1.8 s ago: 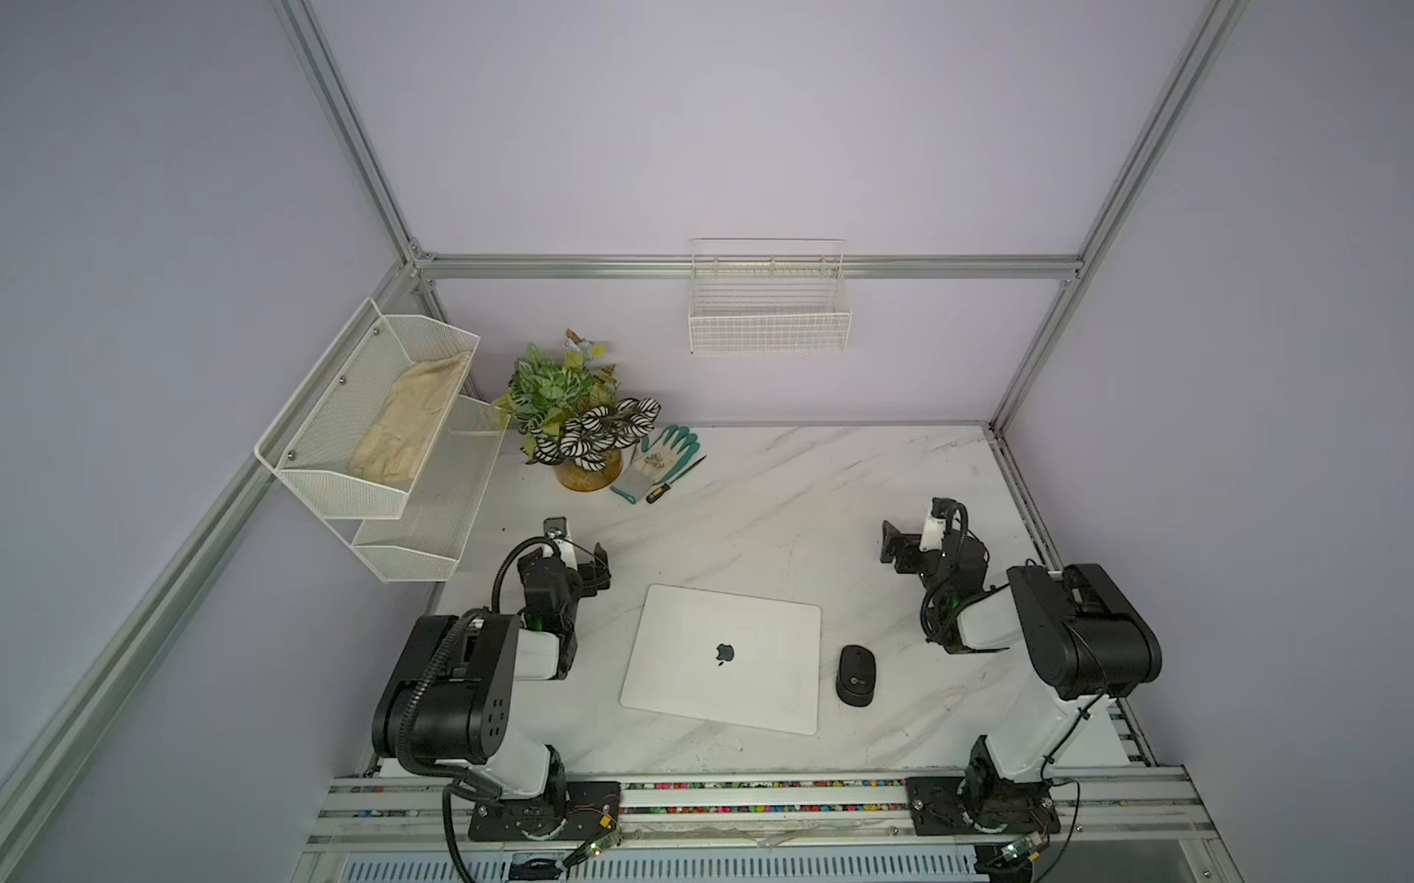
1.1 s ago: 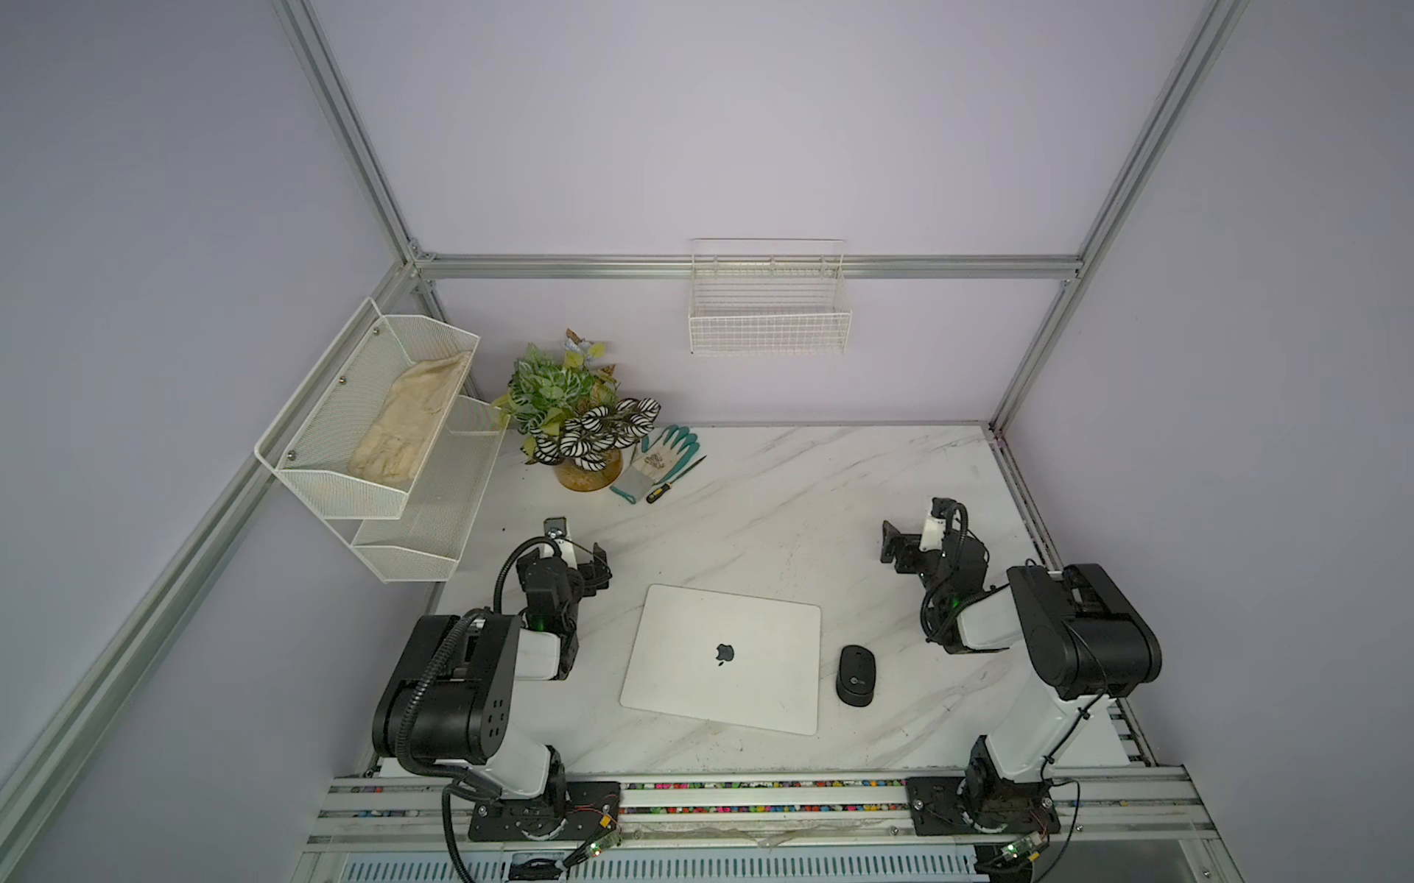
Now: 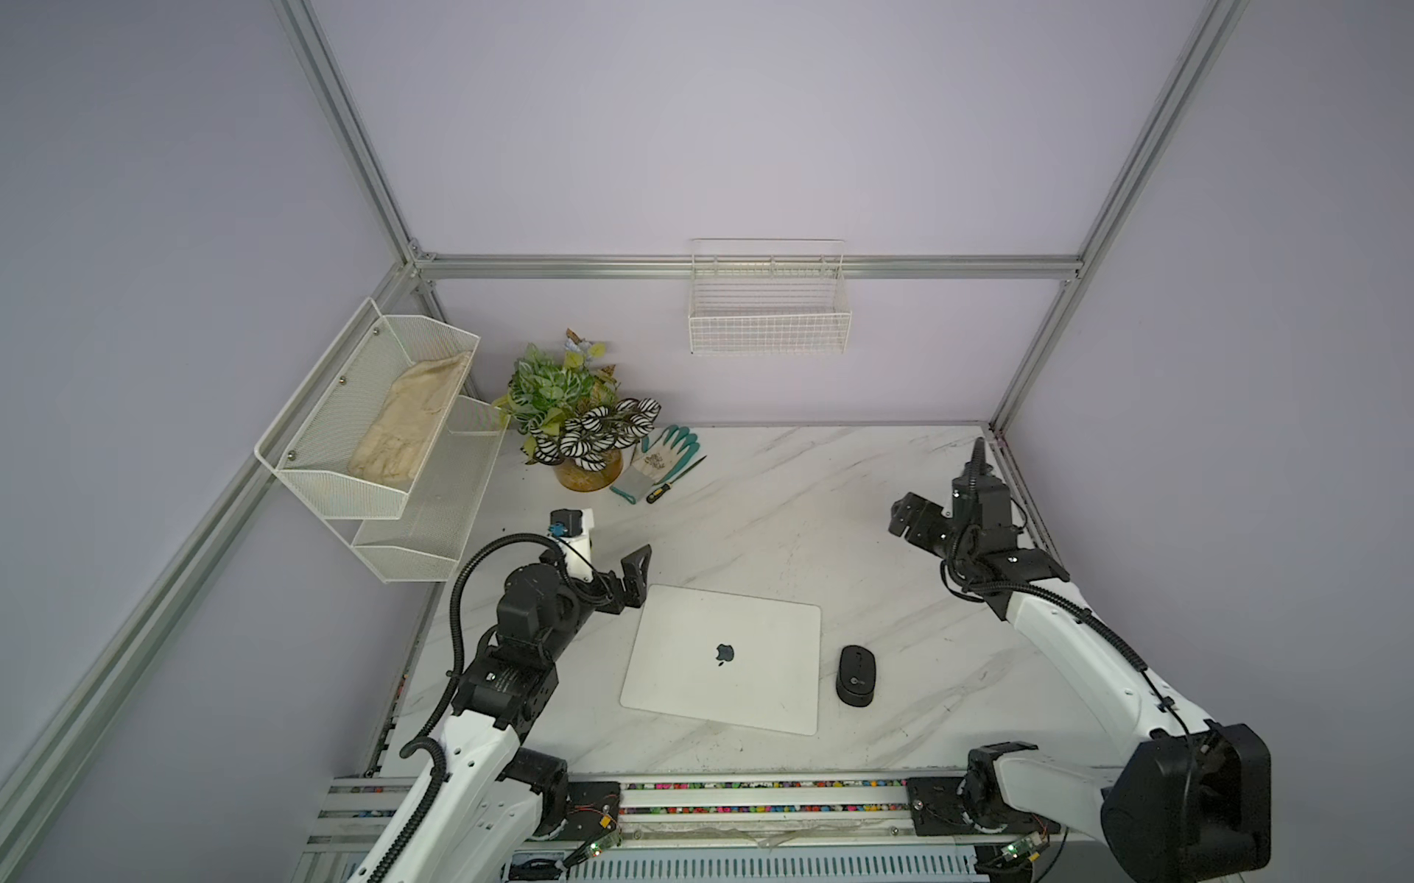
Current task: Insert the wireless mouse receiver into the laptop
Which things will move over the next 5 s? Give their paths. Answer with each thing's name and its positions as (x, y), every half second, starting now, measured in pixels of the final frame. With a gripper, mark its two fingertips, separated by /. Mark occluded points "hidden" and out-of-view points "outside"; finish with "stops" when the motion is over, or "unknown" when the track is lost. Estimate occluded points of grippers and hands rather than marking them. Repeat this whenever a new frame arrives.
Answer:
black wireless mouse: (855, 675) (855, 675) (855, 675) (849, 666) (835, 650) (803, 624) (788, 612) (786, 607) (781, 608) (776, 609) (768, 605)
robot's left gripper: (595, 542)/(650, 549) (712, 611)/(746, 660) (718, 623)/(747, 677) (719, 624)/(749, 677) (710, 611)/(752, 631) (746, 595)/(778, 589) (766, 598)/(794, 590) (764, 601)/(788, 594) (772, 597)/(789, 591) (777, 596)/(786, 592) (765, 596)/(776, 593)
robot's right gripper: (892, 506)/(938, 529) (833, 645)/(885, 653) (841, 680)/(884, 691) (837, 673)/(873, 683) (817, 648)/(851, 648) (786, 642)/(816, 636) (772, 628)/(803, 623) (768, 619)/(799, 616) (761, 618)/(792, 615) (762, 617)/(793, 615) (761, 628)/(802, 614)

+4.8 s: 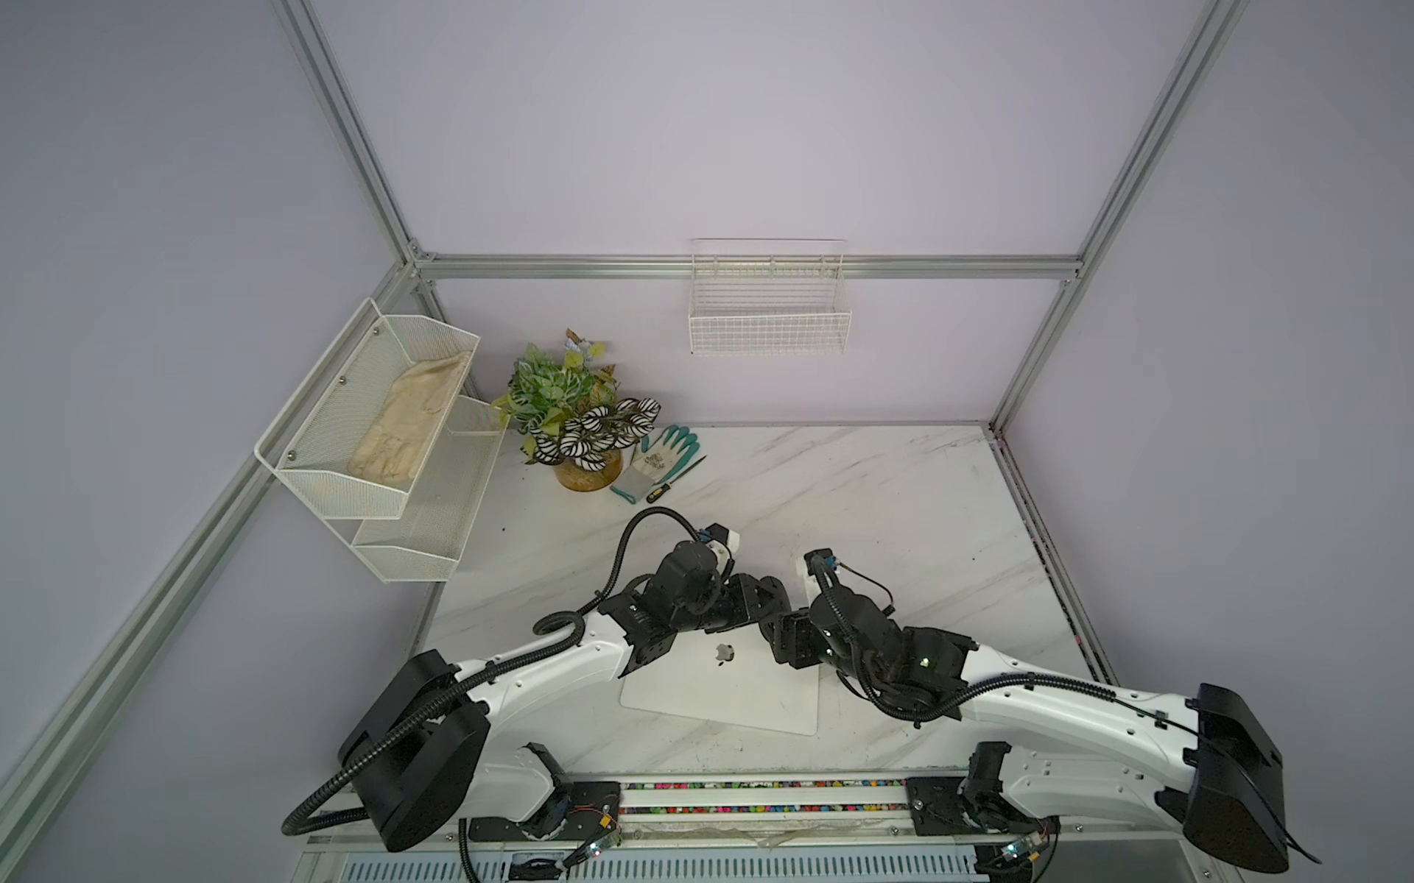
black wireless mouse: (773, 609) (759, 598) (752, 592) (753, 592) (756, 594) (756, 594) (756, 594) (775, 594) (794, 566) (776, 593) (771, 599)
robot's left gripper: (770, 601)/(780, 598) (756, 581)/(768, 578) (750, 586)/(761, 582) (753, 590)/(764, 585) (754, 589)/(765, 583) (757, 591)/(767, 586) (756, 592)/(766, 586) (739, 577)/(782, 555) (706, 532)/(748, 553) (727, 586)/(746, 615) (742, 588)/(754, 607)
robot's right gripper: (761, 622)/(797, 614) (739, 669)/(777, 635) (744, 668)/(784, 637) (748, 642)/(790, 617) (737, 645)/(770, 618) (741, 616)/(766, 597) (744, 608)/(763, 594) (753, 604)/(771, 592) (791, 555)/(806, 550) (778, 592)/(783, 589) (775, 596)/(777, 595)

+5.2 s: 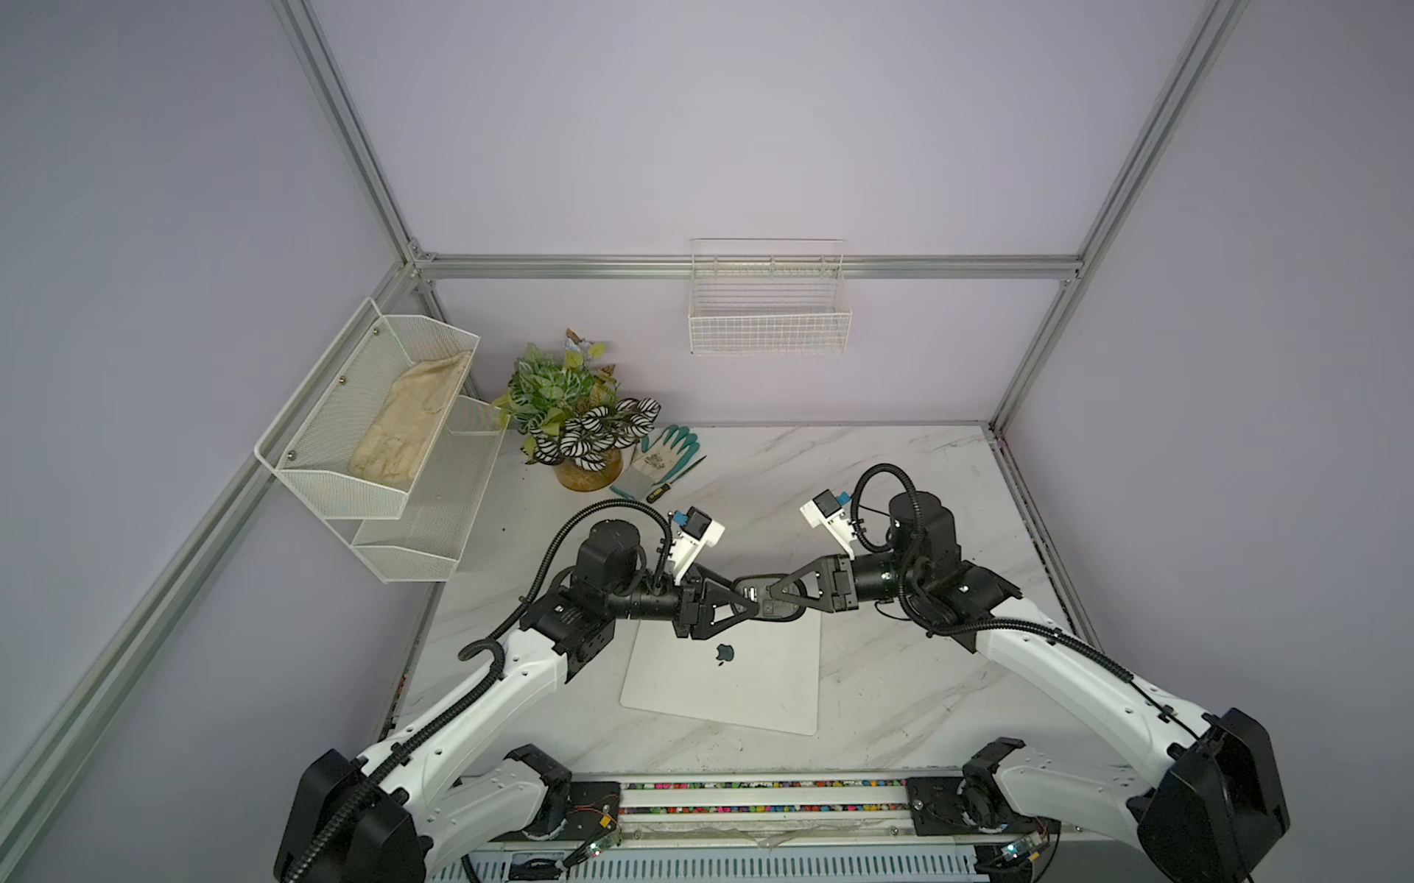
robot's right gripper: (773, 593)/(775, 591) (771, 594)/(772, 594) (771, 595)/(772, 594) (772, 592)/(773, 591) (776, 591)/(777, 589) (775, 587)/(776, 586) (774, 588)/(775, 587) (773, 587)/(775, 587) (778, 584)/(783, 583) (791, 581)/(803, 578) (772, 602)/(787, 597)

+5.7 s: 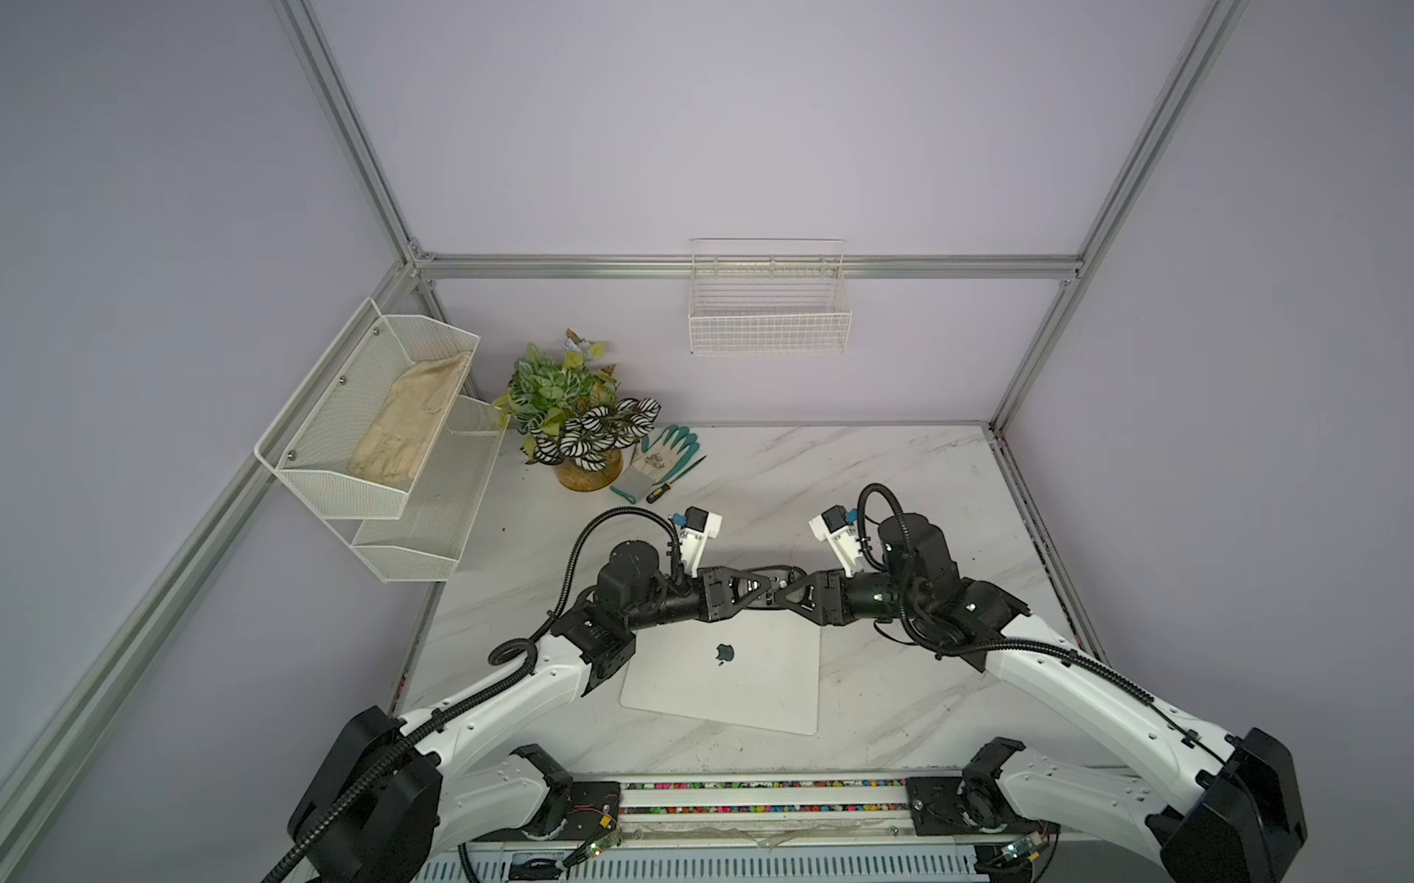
black wireless mouse: (771, 587) (771, 587) (769, 587) (772, 589) (764, 592) (750, 597) (736, 600) stops
black mouse battery cover: (789, 587) (789, 587) (787, 587) (791, 589) (800, 583) (812, 574) (840, 563) hidden (901, 605) stops
robot's left gripper: (763, 585)/(769, 585) (764, 585)/(770, 585) (764, 585)/(770, 585) (764, 585)/(770, 585) (762, 590)/(769, 589) (760, 590)/(766, 589) (737, 597)/(746, 598) stops
robot's right gripper: (776, 599)/(788, 596) (778, 598)/(793, 593) (788, 589)/(799, 585) (796, 585)/(802, 584) (796, 589)/(798, 588) (799, 578)/(801, 578) (832, 551)/(835, 552) (881, 576)/(885, 576) (895, 592)/(899, 592) (889, 599)/(897, 601) (859, 582)/(888, 590)

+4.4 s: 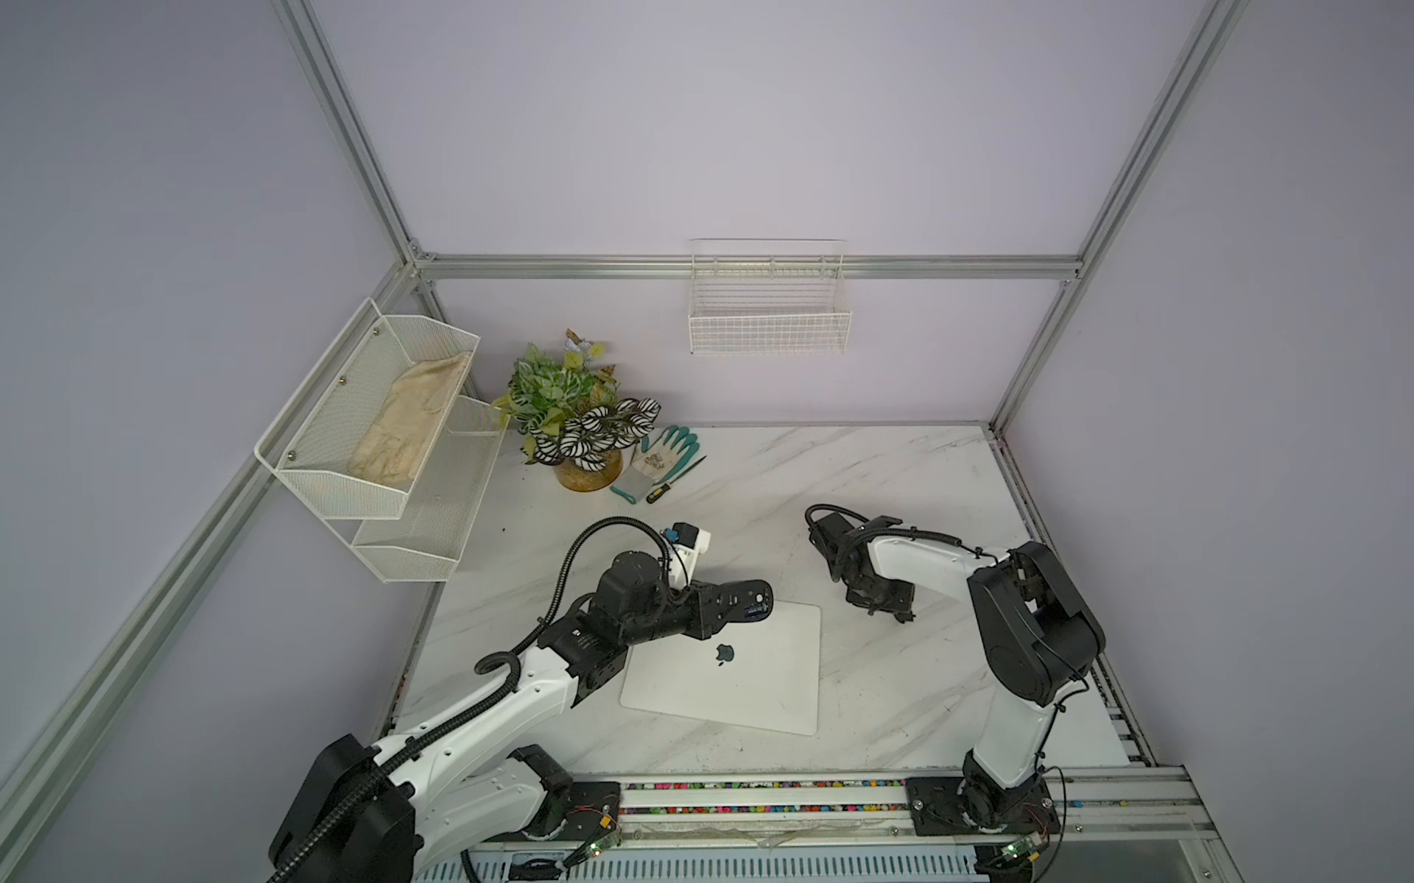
black wireless mouse: (740, 600) (738, 606) (759, 655) (765, 669) stops
small USB receiver: (760, 592) (758, 597) (775, 650) (780, 664) (782, 664) (782, 662) (780, 658) (782, 658) (782, 655) (785, 648) (793, 651)
robot's left gripper: (738, 596)/(747, 598) (738, 598)/(746, 600) (758, 651)/(766, 653) (763, 666)/(772, 667) stops
robot's right gripper: (892, 600)/(898, 600) (864, 589)/(888, 594) (838, 550)/(881, 565) (815, 632)/(841, 651) (785, 651)/(809, 669) (775, 648)/(799, 667) (771, 646)/(793, 665) (772, 645)/(792, 665) (776, 647)/(793, 668) (782, 649)/(797, 670) (788, 640)/(801, 657)

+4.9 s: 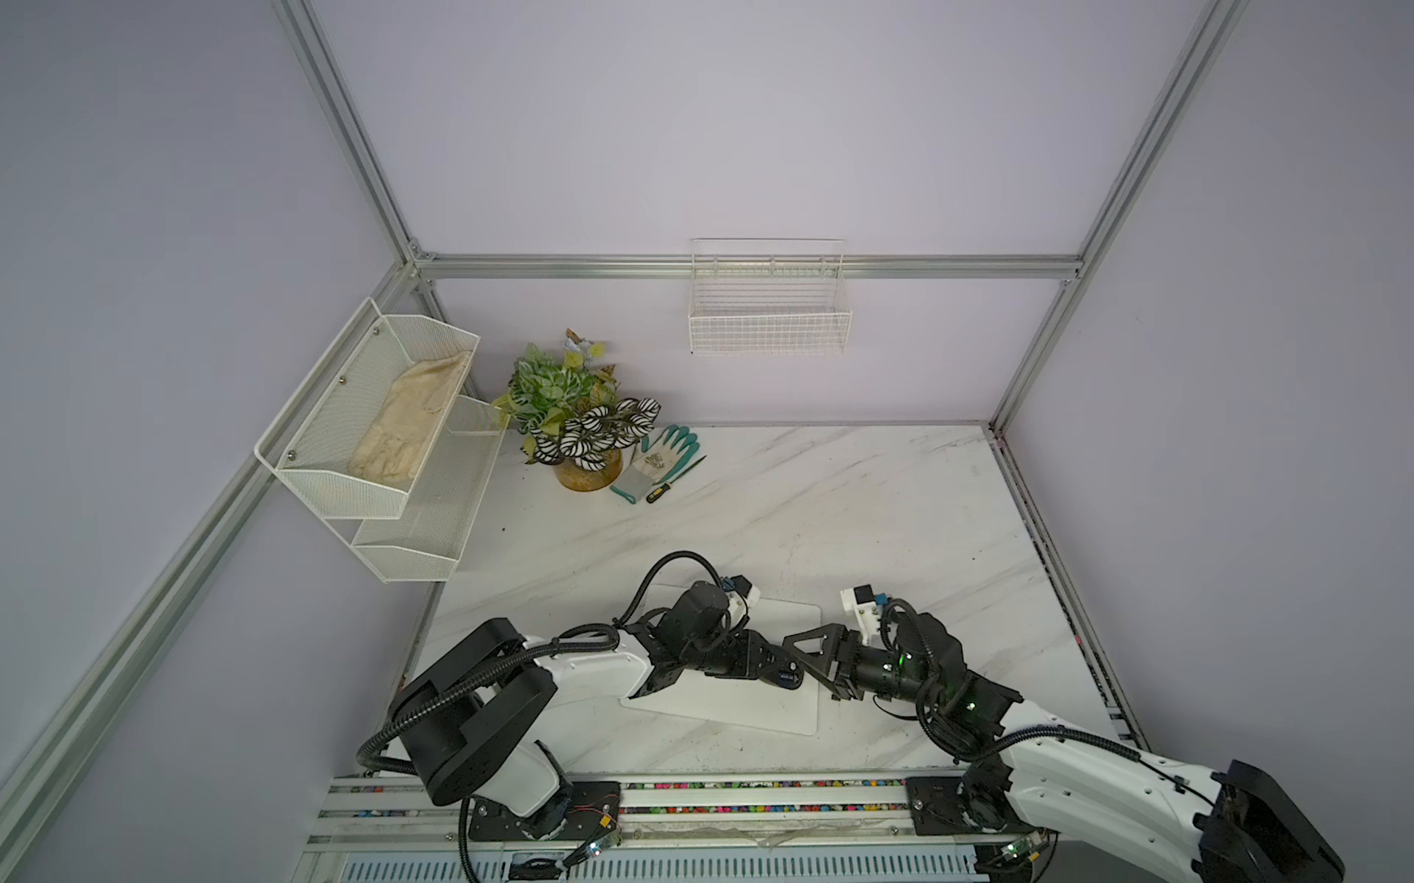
black wireless mouse: (773, 667) (778, 673) (828, 735) (844, 740) (864, 733) stops
small USB receiver: (787, 645) (835, 693) (835, 693) (835, 693) hidden hidden hidden hidden hidden (835, 689) (835, 689)
robot's left gripper: (772, 662)/(781, 662) (777, 671)/(787, 671) (824, 730)/(834, 733) (840, 736)/(851, 737) (858, 730)/(873, 730) (852, 724)/(883, 725) (844, 706)/(891, 712) (797, 660)/(852, 675) (672, 707)/(728, 702) (650, 729)/(703, 704) (667, 703)/(713, 672)
robot's right gripper: (785, 643)/(798, 661) (821, 610)/(851, 630) (864, 581)/(902, 606) (882, 601)/(919, 624) (886, 596)/(926, 618) (888, 597)/(928, 619) (892, 600)/(932, 622) (889, 596)/(932, 616) (810, 630)/(857, 636) (775, 634)/(823, 637) (770, 639)/(816, 641)

